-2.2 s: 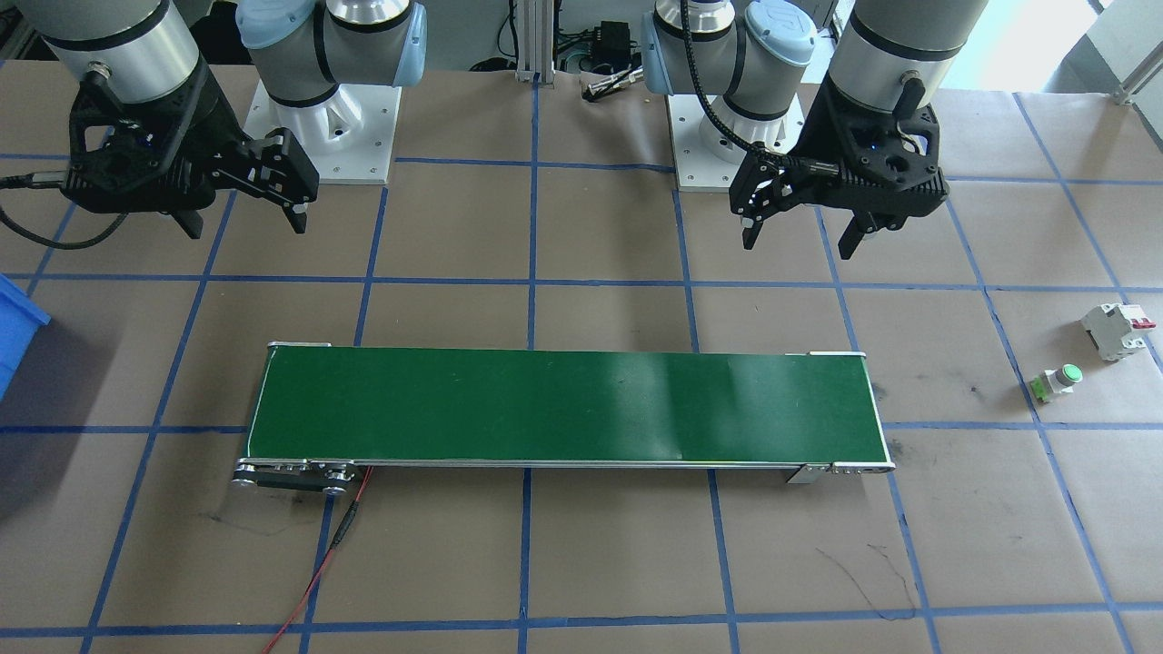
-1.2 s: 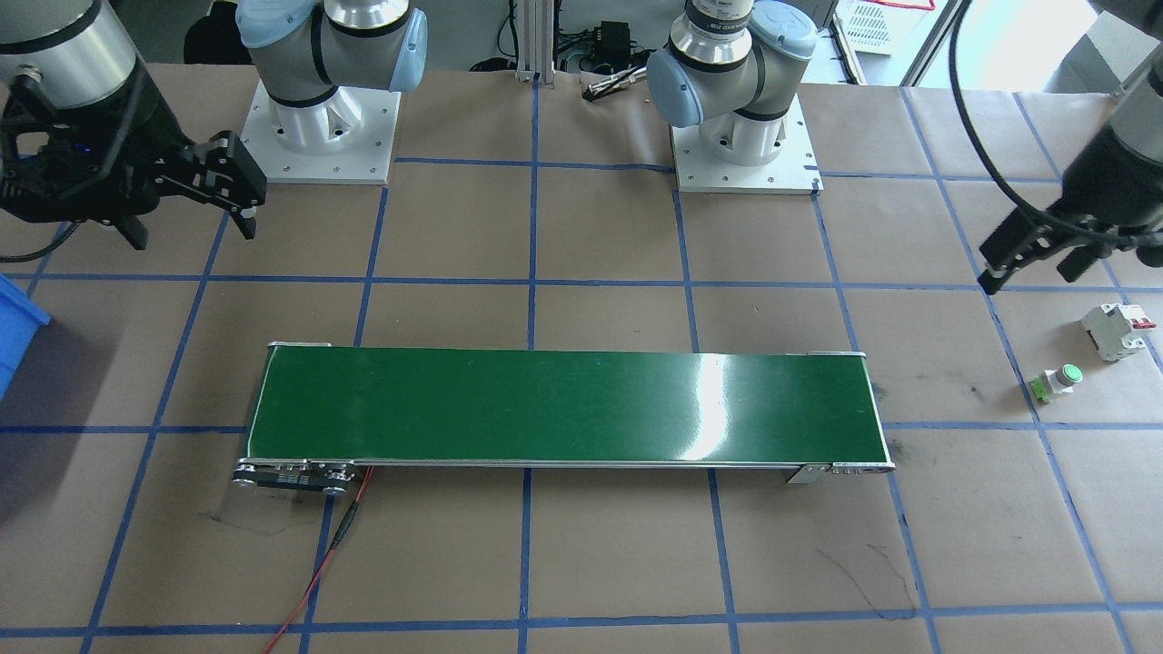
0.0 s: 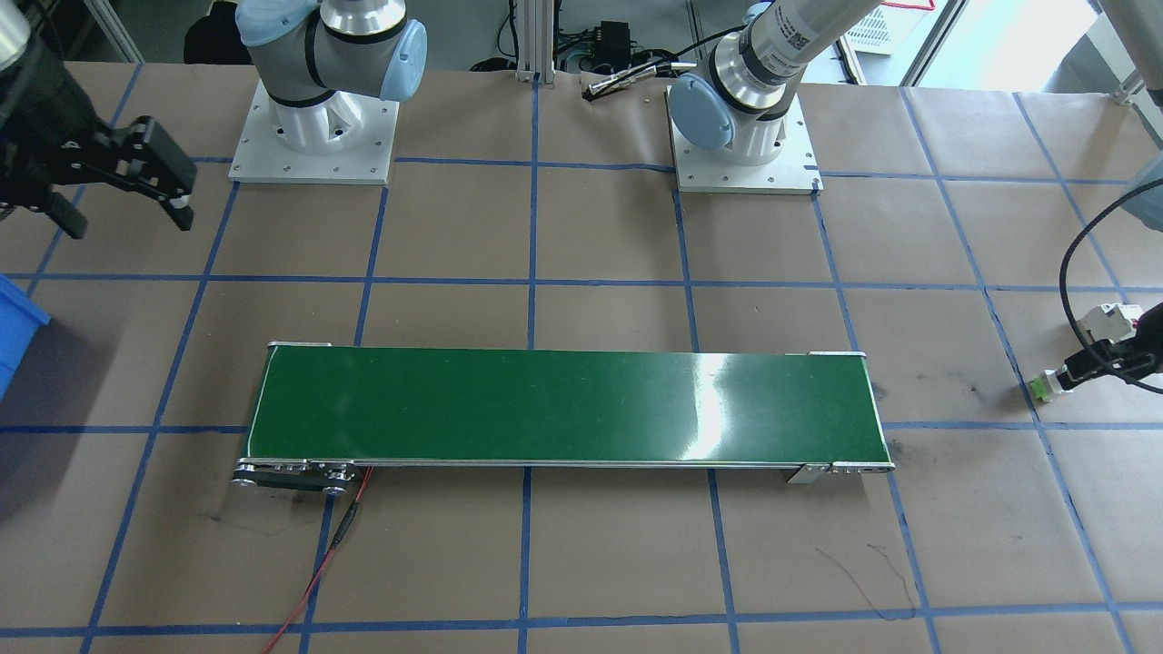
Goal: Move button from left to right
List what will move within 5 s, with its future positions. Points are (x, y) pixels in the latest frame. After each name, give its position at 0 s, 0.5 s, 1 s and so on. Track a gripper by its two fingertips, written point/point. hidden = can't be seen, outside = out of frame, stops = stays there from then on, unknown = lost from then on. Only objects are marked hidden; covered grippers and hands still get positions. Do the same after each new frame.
green push button: (1056, 381) (1056, 381) (1056, 381) (1037, 389) (1001, 404) (966, 419) (928, 421) (889, 413) (852, 407) (820, 403) (779, 403)
left gripper: (78, 236)/(185, 227) (116, 245)/(227, 234) (65, 255)/(178, 238) (39, 263)/(151, 245) (108, 270)/(216, 257) (178, 277)/(281, 269) (222, 319)/(315, 305) (248, 387)/(324, 359) (269, 432)/(342, 396) (278, 436)/(369, 400) (278, 435)/(371, 400)
right gripper: (1049, 387)/(1083, 378) (1037, 388)/(1076, 382) (1031, 389)/(1071, 383) (1012, 395)/(1054, 391) (979, 407)/(1024, 405) (945, 418)/(994, 419) (911, 419)/(960, 421) (876, 410)/(922, 415) (833, 387)/(887, 395) (779, 338)/(861, 351) (774, 291)/(859, 298)

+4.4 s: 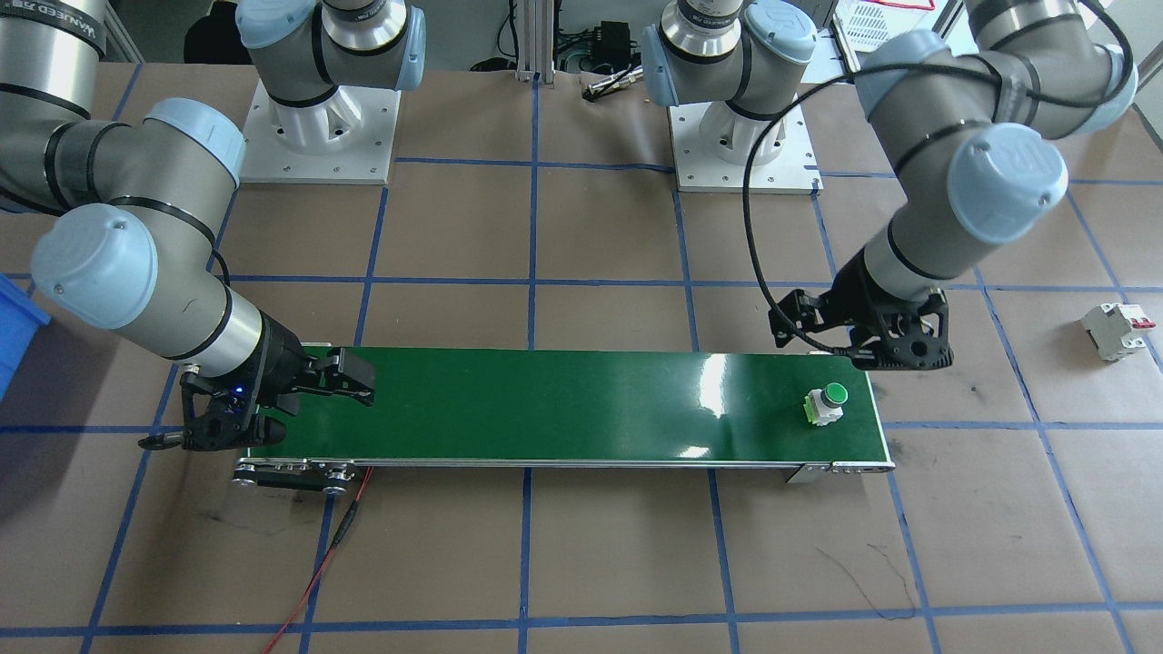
green push button: (825, 403) (784, 403) (742, 403) (703, 403) (663, 403) (623, 402) (587, 401) (550, 401) (510, 401) (471, 400) (432, 400)
left gripper: (278, 436)/(369, 400) (278, 435)/(371, 400) (278, 434)/(373, 400) (279, 433)/(374, 398) (280, 432)/(374, 398) (280, 432)/(374, 398) (291, 422)/(382, 377) (296, 418)/(388, 367) (286, 430)/(383, 389) (276, 442)/(379, 412) (290, 443)/(388, 414)
right gripper: (780, 343)/(861, 358) (775, 296)/(859, 304) (771, 251)/(858, 252) (776, 249)/(864, 251) stops

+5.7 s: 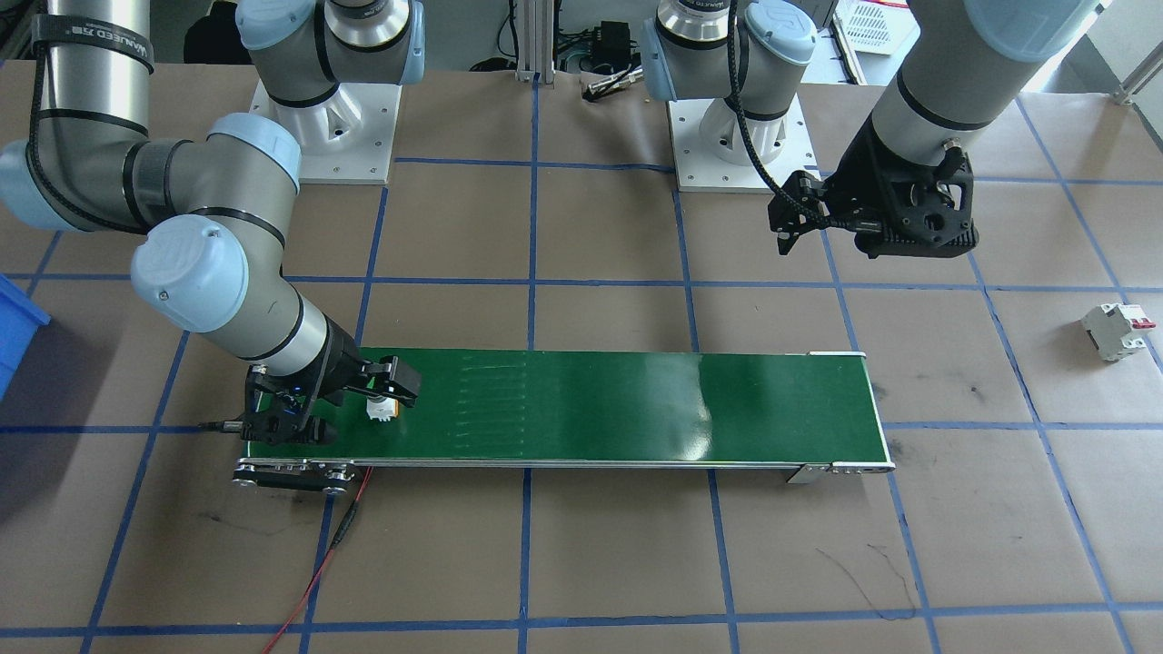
green push button: (382, 401) (341, 409) (311, 414) hidden hidden hidden hidden hidden hidden hidden hidden
left gripper: (327, 434)/(411, 401) (308, 433)/(369, 403) (294, 432)/(338, 403) outside outside outside outside outside outside outside outside

